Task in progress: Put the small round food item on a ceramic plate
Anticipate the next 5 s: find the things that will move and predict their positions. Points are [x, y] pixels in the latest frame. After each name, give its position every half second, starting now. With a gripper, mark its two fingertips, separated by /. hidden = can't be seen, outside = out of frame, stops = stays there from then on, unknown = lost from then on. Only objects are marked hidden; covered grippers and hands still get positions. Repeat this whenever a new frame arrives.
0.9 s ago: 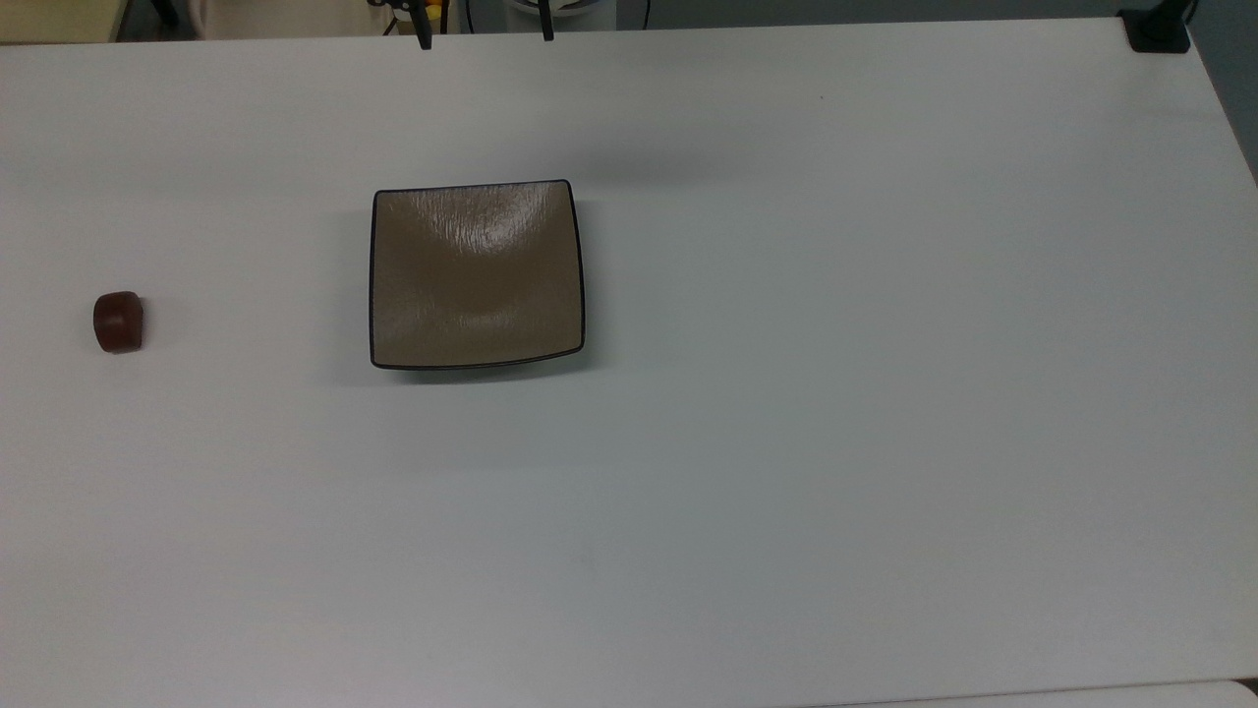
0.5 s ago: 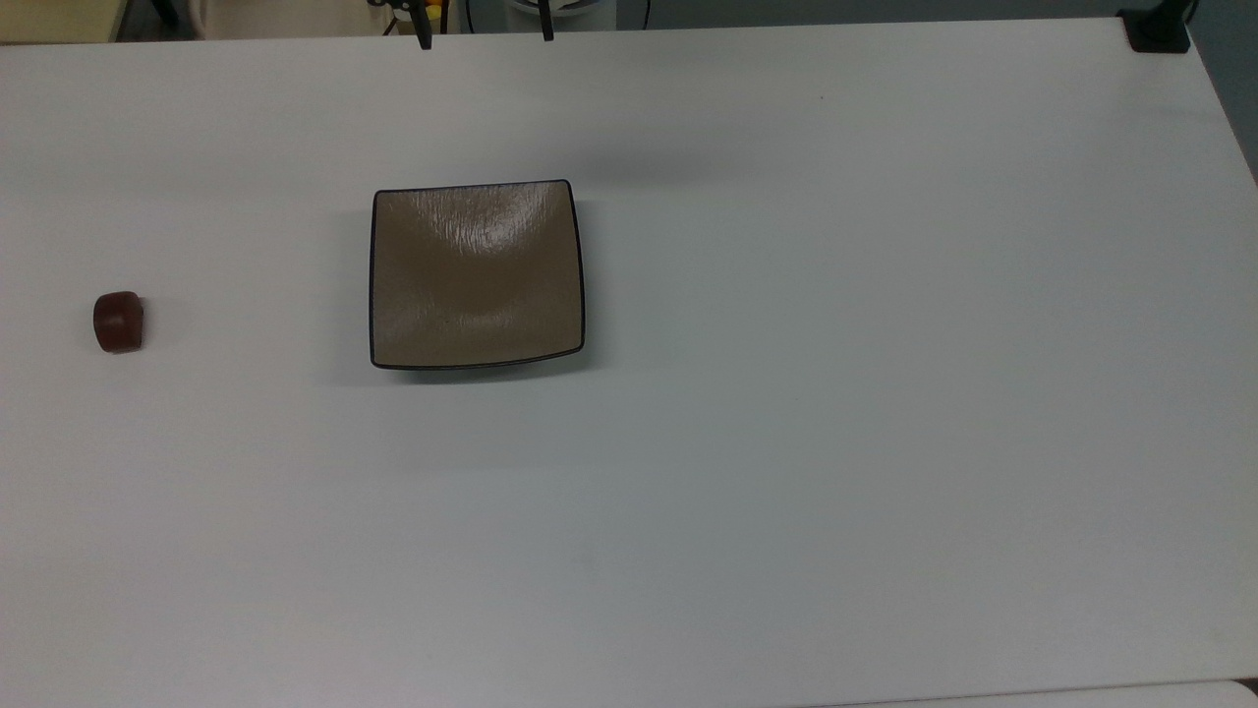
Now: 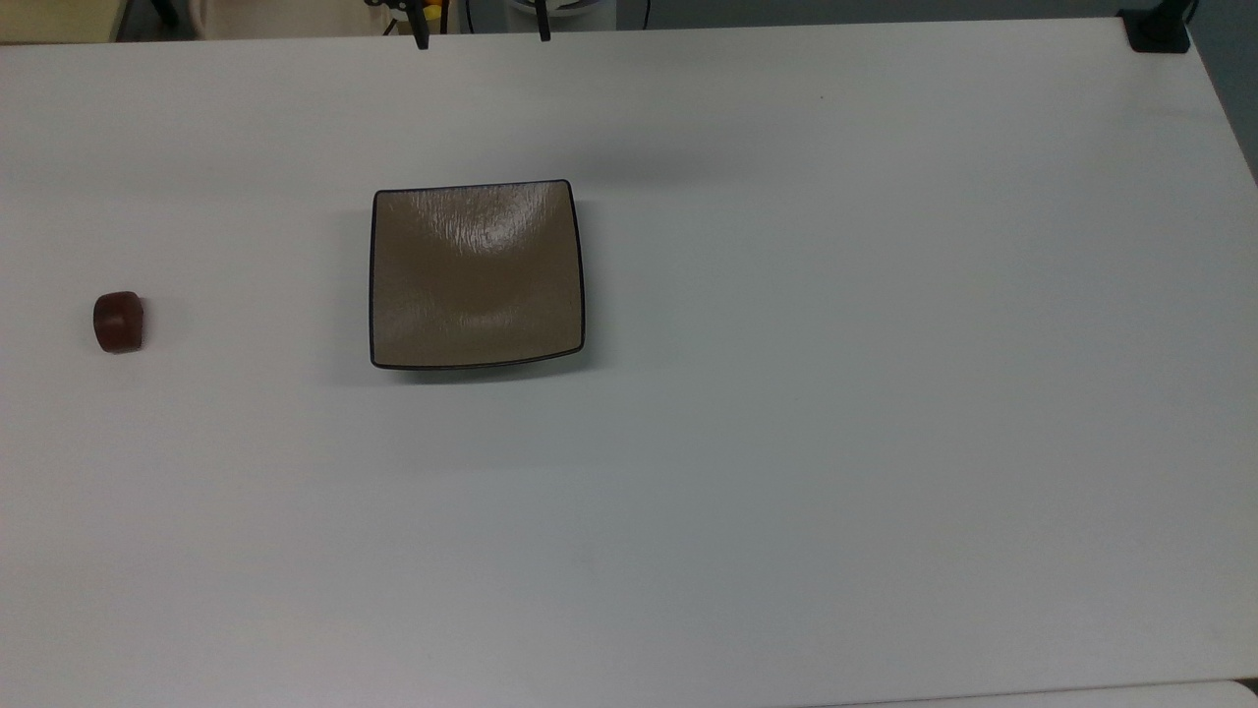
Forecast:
gripper: [429, 42]/[539, 35] [397, 53]/[503, 27] [328, 62]/[435, 38] [218, 117]/[325, 104] [124, 178]/[230, 170] [76, 227]/[178, 225] [62, 263]/[161, 264] [49, 286]/[146, 290] [55, 309]/[149, 314] [79, 320]/[150, 324] [98, 325]/[134, 326]

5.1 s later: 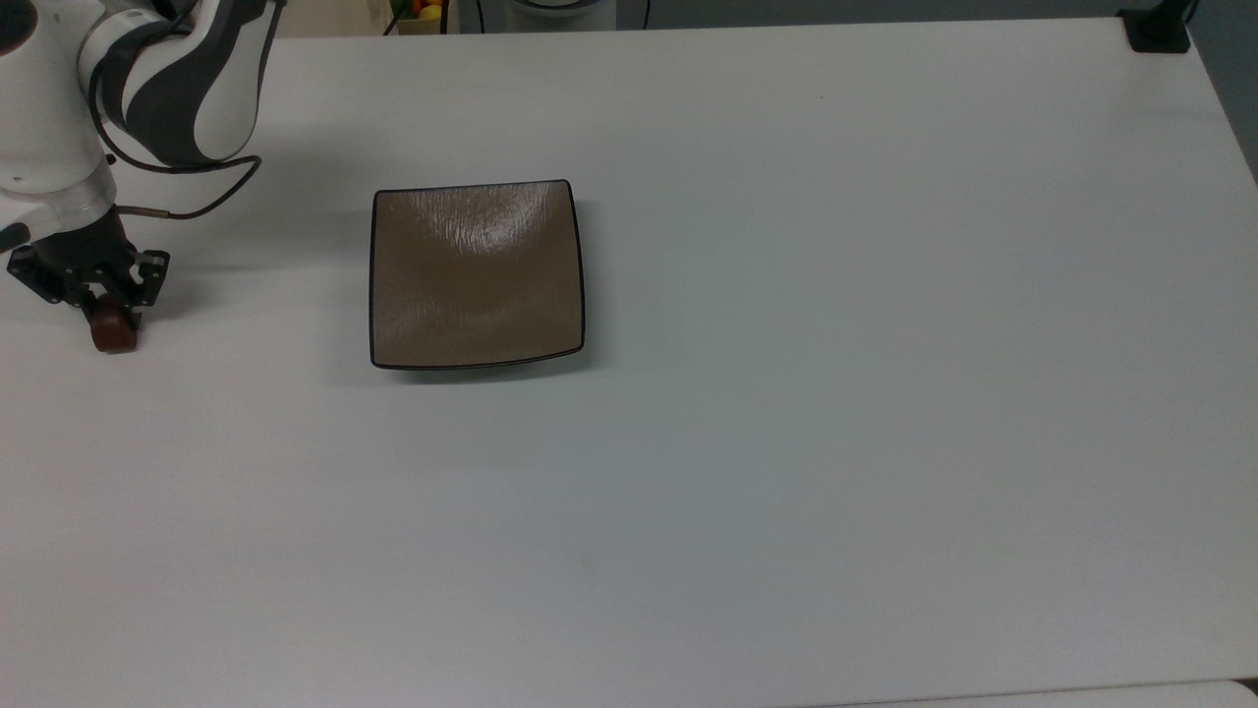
small reddish-brown food item: [114, 323] [110, 299] [147, 236] [247, 178] [363, 154] [415, 198] [446, 242] [470, 274] stops
gripper: [98, 325]/[133, 326] [95, 305]/[131, 306] [127, 235]/[165, 233] [240, 175]/[279, 168] [347, 159]/[387, 149] [398, 206]/[436, 200] [429, 252]/[466, 247] [452, 284]/[489, 281] [449, 288]/[503, 283] [420, 265]/[508, 262] [379, 89]/[484, 86]

